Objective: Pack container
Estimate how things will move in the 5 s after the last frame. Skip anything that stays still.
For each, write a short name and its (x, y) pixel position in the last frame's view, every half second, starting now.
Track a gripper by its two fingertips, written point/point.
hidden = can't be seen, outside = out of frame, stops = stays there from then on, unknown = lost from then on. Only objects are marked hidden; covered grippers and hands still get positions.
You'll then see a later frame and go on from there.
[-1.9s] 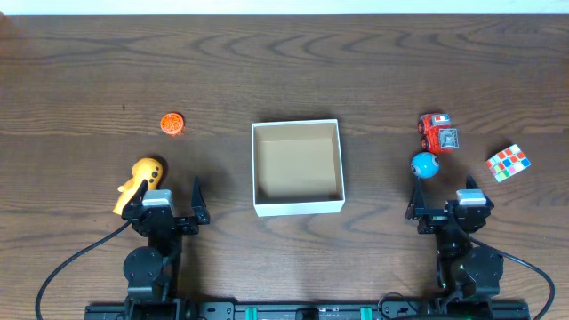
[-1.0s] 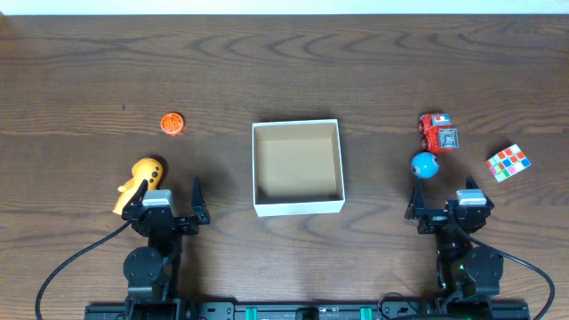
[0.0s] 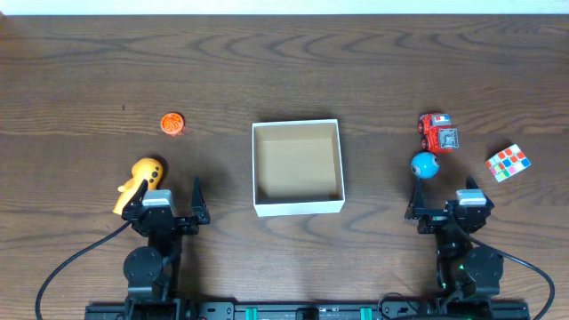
multicolored puzzle cube: (508, 163) (508, 163) (508, 163) hidden (508, 163) (508, 163) (508, 163) (507, 163) (506, 163) (503, 146) (405, 124)
robot's left gripper: (147, 182)/(195, 180) (147, 182)/(195, 180) (151, 185)/(196, 181) (138, 179)/(187, 170) (140, 180)/(188, 171) (140, 180)/(188, 171) (140, 180)/(188, 171) (140, 180)/(188, 171) (140, 180)/(188, 171) (140, 180)/(188, 171) (141, 185)/(189, 176)
robot's right gripper: (417, 178)/(466, 177) (417, 178)/(466, 177) (420, 188)/(469, 188) (457, 152)/(508, 166) (540, 128)/outside (525, 142)/(554, 180) (510, 129)/(539, 162) (492, 147)/(520, 178) (497, 154)/(513, 172) (495, 141)/(514, 157) (399, 105)/(427, 107)

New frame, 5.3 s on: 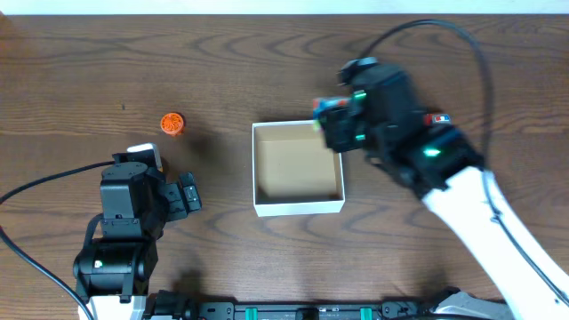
multicolored puzzle cube: (333, 113) hidden hidden (314, 157) hidden hidden hidden (321, 164) (324, 164) (326, 164) hidden
robot's right gripper: (317, 117)/(343, 113) (295, 147)/(319, 147) (296, 153)/(321, 154) (294, 151)/(325, 150) (284, 144)/(284, 144) (277, 151)/(277, 151) (295, 143)/(295, 143) (307, 146)/(307, 146) (310, 169)/(310, 169) (307, 173)/(307, 173) (320, 185)/(320, 185)

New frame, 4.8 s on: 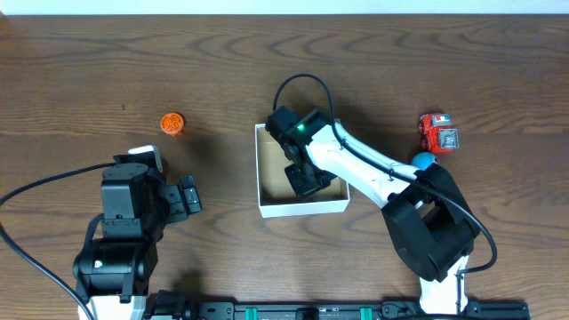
robot's right gripper: (315, 188)/(315, 188) (321, 168)/(321, 168) (328, 165)/(329, 165) (336, 160)/(338, 159) (337, 159)/(338, 158) (315, 148)/(336, 140) (431, 91)/(482, 99) (429, 112)/(472, 116) (419, 132)/(459, 134) (425, 133)/(451, 134) (426, 133)/(450, 134)

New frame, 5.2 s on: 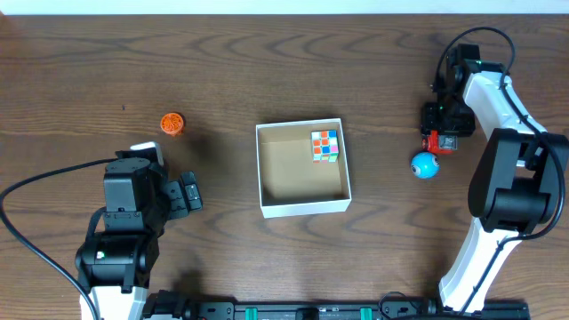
red toy truck: (439, 134) (383, 130) (330, 132) (302, 155) (297, 160) (298, 165) (299, 167) (296, 169) (296, 167) (296, 159) (297, 157)
robot's right gripper: (426, 134)/(450, 135) (427, 99)/(455, 100) (306, 129)/(335, 126) (285, 152)/(311, 149) (281, 152)/(305, 149) (278, 152)/(308, 149) (282, 148)/(312, 145) (290, 137)/(294, 136) (288, 148)/(291, 147) (289, 148)/(291, 148) (295, 143)/(298, 143)

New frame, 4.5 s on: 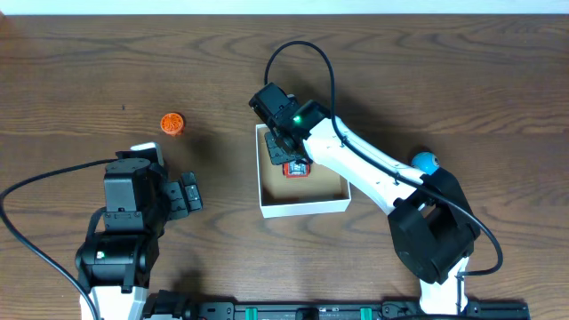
robot's right gripper: (289, 148)/(291, 148) (295, 143)/(298, 143) (294, 134)/(303, 131) (412, 78)/(462, 97) (437, 128)/(474, 155) (416, 151)/(450, 174) (422, 158)/(437, 168) (423, 159)/(435, 167) (390, 126)/(404, 129) (282, 134)/(296, 129) (270, 151)/(282, 146)

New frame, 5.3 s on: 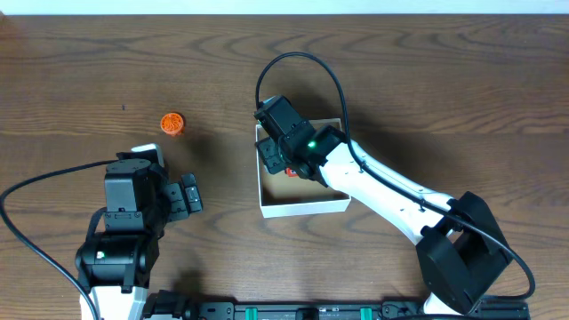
small round orange toy: (172, 124) (172, 124) (172, 124) (172, 124) (172, 124) (173, 124) (173, 124) (174, 125) (174, 126) (174, 127) (180, 105)
robot's left gripper: (143, 188)/(191, 180) (143, 188)/(191, 180) (143, 188)/(190, 179) (136, 114)/(186, 109) (132, 117)/(173, 109) (143, 124)/(182, 117) (152, 125)/(190, 119) (154, 125)/(191, 119) (164, 124)/(182, 121) (164, 125)/(182, 122) (209, 99)/(231, 103)
robot's right gripper: (263, 151)/(285, 142) (260, 153)/(288, 140) (309, 105)/(356, 100) (459, 108)/(507, 134) (449, 132)/(495, 155) stops

